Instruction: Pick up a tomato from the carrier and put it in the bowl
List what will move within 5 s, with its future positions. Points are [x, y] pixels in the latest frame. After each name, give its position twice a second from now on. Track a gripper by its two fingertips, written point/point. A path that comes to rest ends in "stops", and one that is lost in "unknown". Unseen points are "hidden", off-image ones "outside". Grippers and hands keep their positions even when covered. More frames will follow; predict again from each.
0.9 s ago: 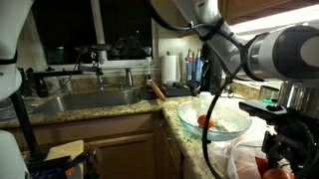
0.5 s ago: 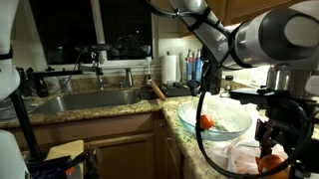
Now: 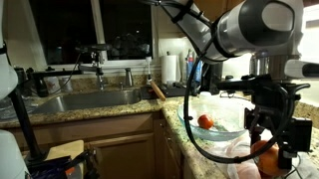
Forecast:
large red tomato: [269, 158] [264, 145] [250, 134] [239, 128] [233, 124] [230, 121] [228, 119] [228, 118] [227, 117] [228, 119] [229, 120]
gripper: [283, 168]/[257, 151] [277, 153]/[252, 139] [261, 141]/[238, 129] [252, 136]/[229, 124] [246, 131]/[223, 121] [242, 127]/[219, 119] [239, 123]/[217, 116] [237, 122]/[215, 115] [239, 122]/[216, 115] [240, 124]/[218, 117] [240, 125]/[218, 118]

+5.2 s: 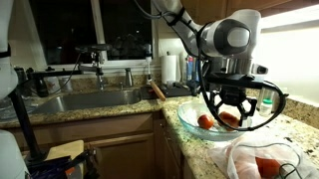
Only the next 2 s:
large red tomato: [229, 121] [229, 121] [229, 121] [220, 124] [219, 125]
gripper: [239, 125]/[218, 119] [239, 126]/[218, 120] [240, 126]/[218, 120] [245, 123]/[219, 117] [247, 122]/[220, 116]

